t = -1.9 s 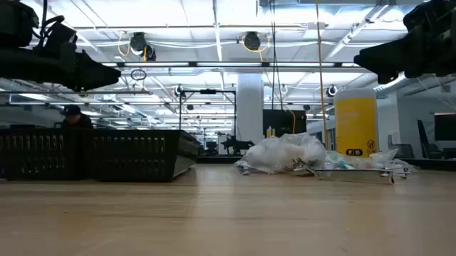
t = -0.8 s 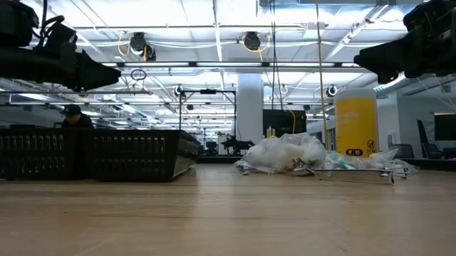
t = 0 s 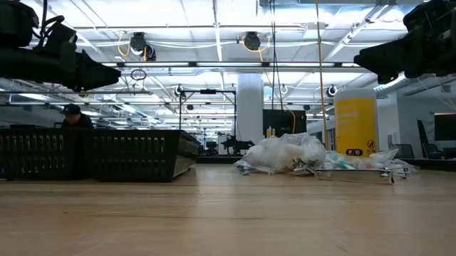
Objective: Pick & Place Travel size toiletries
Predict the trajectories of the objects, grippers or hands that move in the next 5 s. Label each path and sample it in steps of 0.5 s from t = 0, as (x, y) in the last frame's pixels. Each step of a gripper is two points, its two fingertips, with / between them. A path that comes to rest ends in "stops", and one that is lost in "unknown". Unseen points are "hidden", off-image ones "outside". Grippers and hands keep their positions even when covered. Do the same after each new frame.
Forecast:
wrapped blue toothbrush: (372, 161) (372, 161) (372, 161) (372, 161) (372, 161) (372, 161) (372, 161) (372, 161) (372, 161) (372, 161) (362, 149)
robot's right gripper: (361, 57)/(354, 62) (361, 57)/(354, 62) (361, 57)/(354, 62) (361, 57)/(354, 62) (361, 57)/(354, 62) (363, 22)/(356, 33) (335, 67)/(338, 73) (377, 138)/(392, 136) (381, 168)/(398, 169) (386, 171)/(401, 172) (388, 169)/(389, 169)

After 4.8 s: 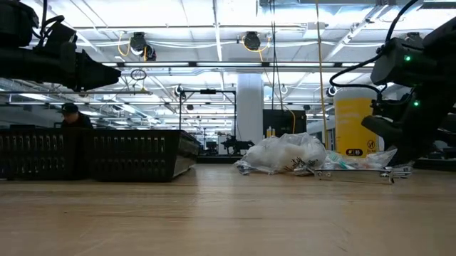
wrapped blue toothbrush: (372, 161) (346, 132) (321, 104) (281, 41) (265, 28) (261, 21) (263, 20) (264, 19) (261, 23) (237, 30) (200, 43)
robot's left gripper: (120, 81)/(122, 76) (120, 81)/(122, 76) (120, 81)/(122, 76) (120, 72)/(122, 61) (131, 76)/(131, 56) (186, 44)/(186, 29) (252, 12)/outside (263, 12)/outside (268, 8)/(268, 7) (235, 15)/(235, 14) (210, 45)/(210, 45)
robot's right gripper: (391, 171)/(395, 172) (364, 142)/(364, 142) (324, 94)/(324, 94) (294, 43)/(294, 43) (279, 32)/(279, 32) (274, 27)/(274, 27) (274, 20)/(274, 20) (274, 20)/(274, 20) (273, 36)/(273, 36) (294, 49)/(295, 55) (300, 56)/(302, 61)

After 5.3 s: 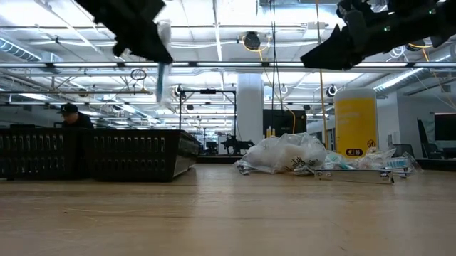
wrapped blue toothbrush: (164, 65) (110, 107) (112, 116) hidden hidden hidden hidden hidden hidden hidden hidden
wrapped grey toothbrush: (388, 163) (388, 163) (388, 163) (388, 163) (388, 163) (388, 163) (371, 148) (344, 125) (317, 101) (279, 47) (274, 38)
wrapped red toothbrush: (368, 159) (368, 159) (368, 159) (368, 159) (368, 159) (368, 159) (364, 158) (359, 157) (353, 157) stops
robot's left gripper: (171, 63)/(171, 62) (118, 109)/(119, 109) (115, 119)/(120, 116) (111, 122)/(123, 115) (128, 100)/(140, 92) (165, 66)/(174, 57) (176, 84)/(186, 80) (176, 86)/(186, 82) (176, 85)/(187, 81) (200, 62)/(207, 50) (240, 37)/(245, 19)
robot's right gripper: (301, 60)/(303, 64) (301, 58)/(303, 63) (301, 58)/(303, 63) (301, 59)/(303, 64) (307, 77)/(309, 82) (362, 135)/(370, 135) (389, 171)/(396, 171) (390, 170)/(391, 170) (342, 120)/(343, 121) (292, 59)/(292, 61) (283, 52)/(283, 54)

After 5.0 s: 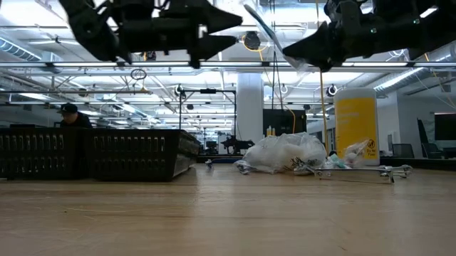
wrapped grey toothbrush: (274, 38) (276, 38) (275, 37) (271, 35) (242, 41) (170, 70) (123, 95) (122, 106) hidden hidden hidden
robot's left gripper: (240, 37)/(245, 19) (272, 32)/(279, 15) (274, 32)/(278, 23) (275, 27)/(276, 26) (244, 33)/(245, 32) (169, 74)/(170, 73) (126, 107)/(128, 106) (125, 113)/(130, 111) (118, 117)/(128, 112) (135, 90)/(150, 80) (157, 73)/(170, 62)
robot's right gripper: (283, 52)/(283, 54) (283, 48)/(283, 49) (283, 49)/(283, 50) (283, 51)/(283, 54) (301, 44)/(301, 55) (317, 67)/(323, 74) (318, 69)/(324, 75) (318, 69)/(324, 76) (318, 69)/(324, 76) (317, 72)/(323, 79) (341, 143)/(339, 144)

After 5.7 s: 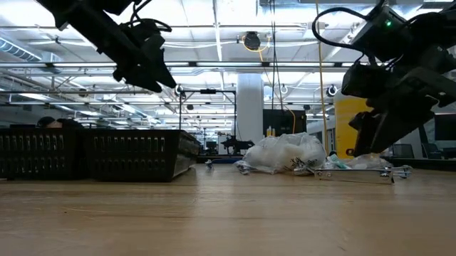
wrapped red toothbrush: (366, 161) (374, 163) (382, 165) (369, 143) (327, 75) (298, 23) (296, 23) (294, 23) (290, 25) (276, 32) (217, 62)
robot's left gripper: (164, 91)/(176, 87) (165, 90)/(177, 86) (165, 90)/(177, 85) (165, 90)/(177, 85) (196, 74)/(207, 63) (257, 43)/(266, 26) (289, 31)/(298, 12) (295, 36)/(307, 18) (299, 36)/(304, 28) (298, 41)/(298, 41) (220, 54)/(220, 54)
robot's right gripper: (372, 150)/(357, 157) (379, 166)/(363, 164) (377, 166)/(376, 166) (365, 148)/(365, 148) (310, 40)/(310, 40) (291, 7)/(291, 7) (290, 5)/(290, 5) (290, 6)/(290, 6) (290, 8)/(290, 8) (292, 15)/(287, 21) (305, 20)/(297, 33)

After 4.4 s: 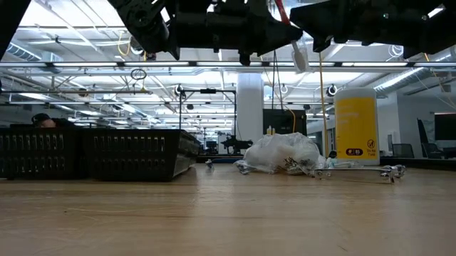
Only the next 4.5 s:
wrapped red toothbrush: (288, 26) (229, 56) (170, 87) (124, 115) (125, 130) hidden hidden hidden hidden hidden
robot's left gripper: (301, 34)/(301, 33) (244, 44)/(244, 44) (148, 105)/(148, 105) (120, 131)/(121, 130) (113, 133)/(124, 129) (141, 88)/(155, 74) (176, 63)/(187, 51) (186, 93)/(199, 83) stops
robot's right gripper: (290, 14)/(288, 17) (304, 15)/(295, 29) (303, 28)/(296, 39) (303, 29)/(296, 40) (303, 31)/(296, 42) (317, 89)/(314, 96) (338, 150)/(342, 152) (329, 159)/(338, 163) (319, 158)/(330, 165) (309, 149)/(319, 158)

